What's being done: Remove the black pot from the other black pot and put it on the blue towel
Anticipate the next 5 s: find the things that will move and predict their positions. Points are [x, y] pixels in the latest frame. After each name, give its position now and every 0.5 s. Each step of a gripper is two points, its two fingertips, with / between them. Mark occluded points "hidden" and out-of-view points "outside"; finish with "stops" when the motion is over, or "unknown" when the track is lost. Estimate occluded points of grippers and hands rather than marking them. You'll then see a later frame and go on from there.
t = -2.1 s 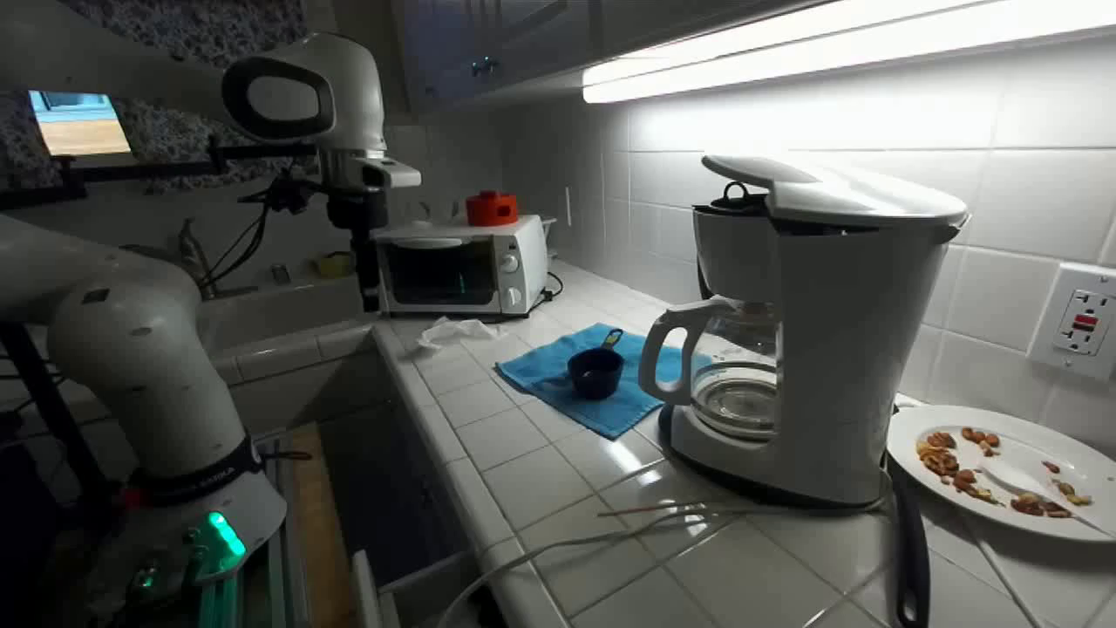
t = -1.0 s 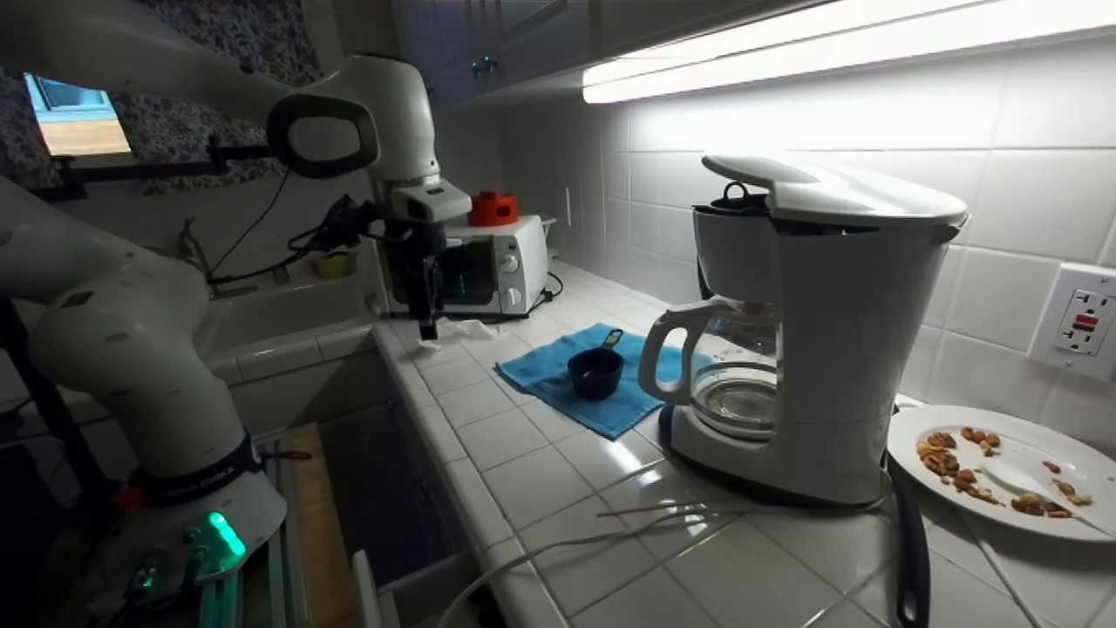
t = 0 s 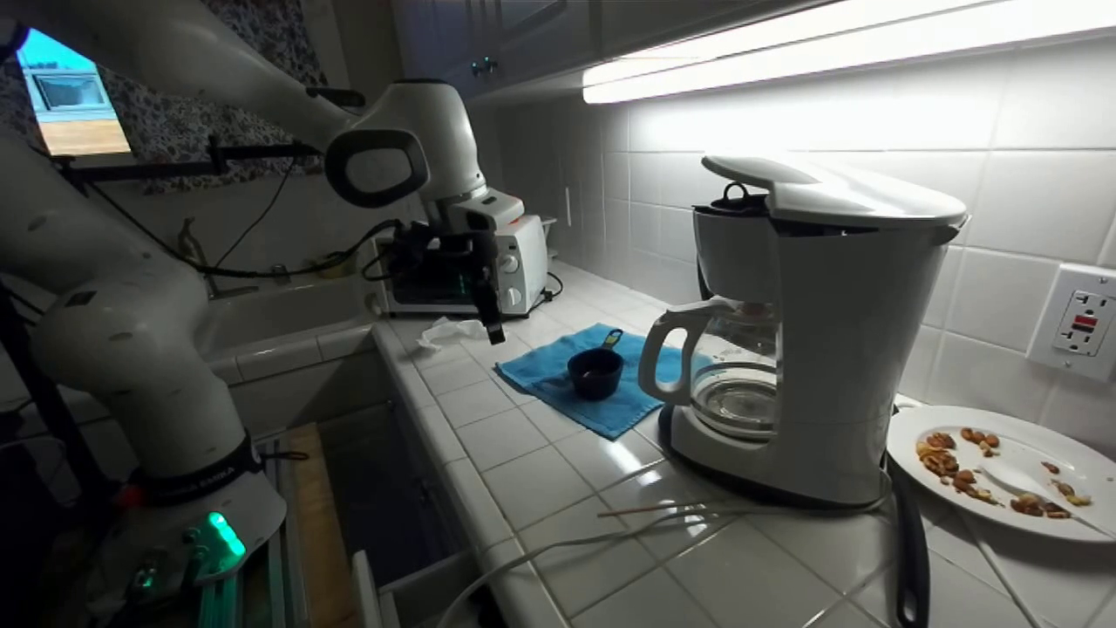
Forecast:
gripper: [499, 341]/[492, 316] [546, 343]/[529, 321] [591, 334]/[560, 321] [621, 336]/[583, 328] [634, 336]/[600, 332] [632, 343]/[611, 340] [629, 341]/[617, 340] [633, 343]/[621, 341] stops

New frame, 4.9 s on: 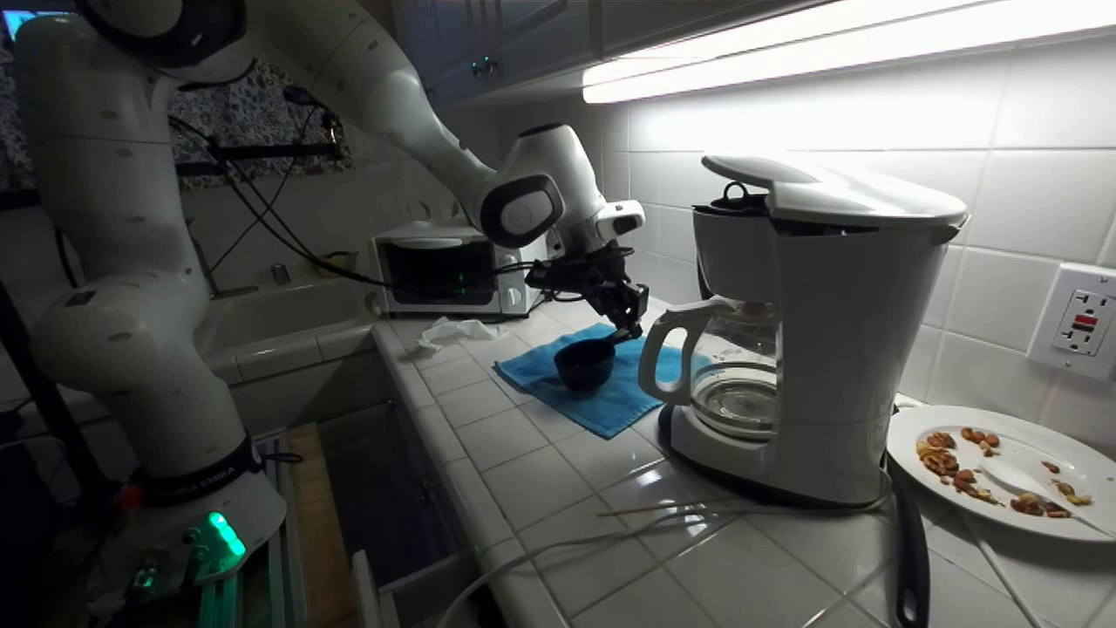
small black pot: [588, 356] [581, 359] [584, 370] [584, 370] [584, 370] [582, 369] [582, 361] [575, 346] [559, 339] [549, 345] [548, 345]
gripper: [636, 335]/[626, 333] [631, 339]/[621, 337] [625, 339]/[622, 338] [633, 341]/[616, 338] [629, 348]/[614, 345] [625, 350]/[615, 348] [627, 339]/[617, 337] [619, 326]/[610, 325] [602, 309]/[593, 308] [580, 305]/[578, 305] [585, 307]/[569, 303]

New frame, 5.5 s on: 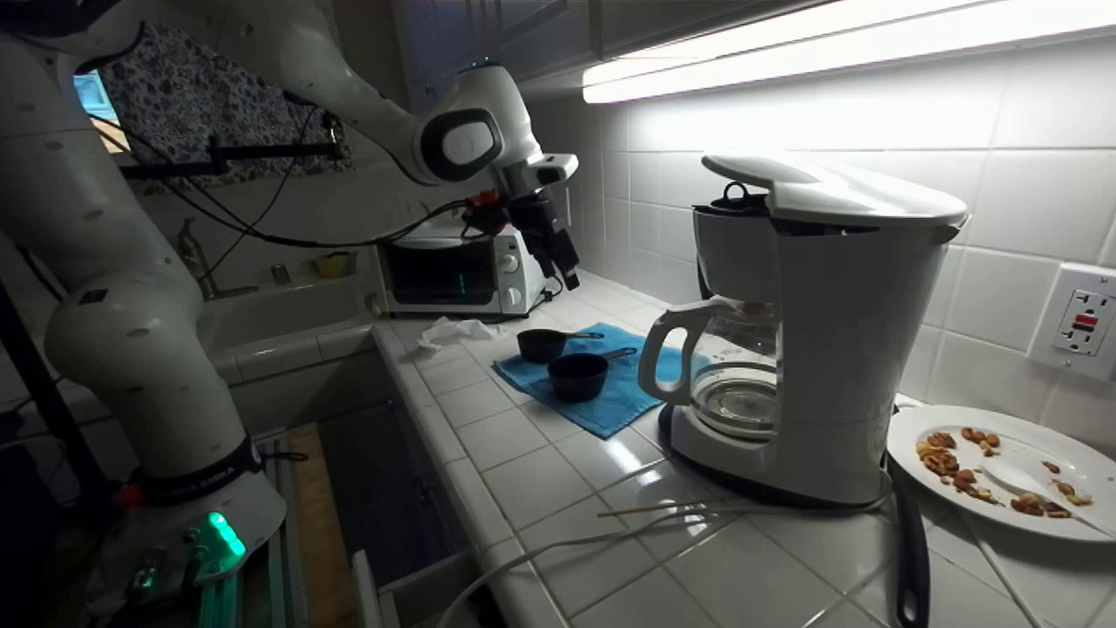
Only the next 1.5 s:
gripper: [574, 287]/[552, 277] [553, 289]/[541, 274] [542, 292]/[534, 275] [539, 292]/[531, 275]

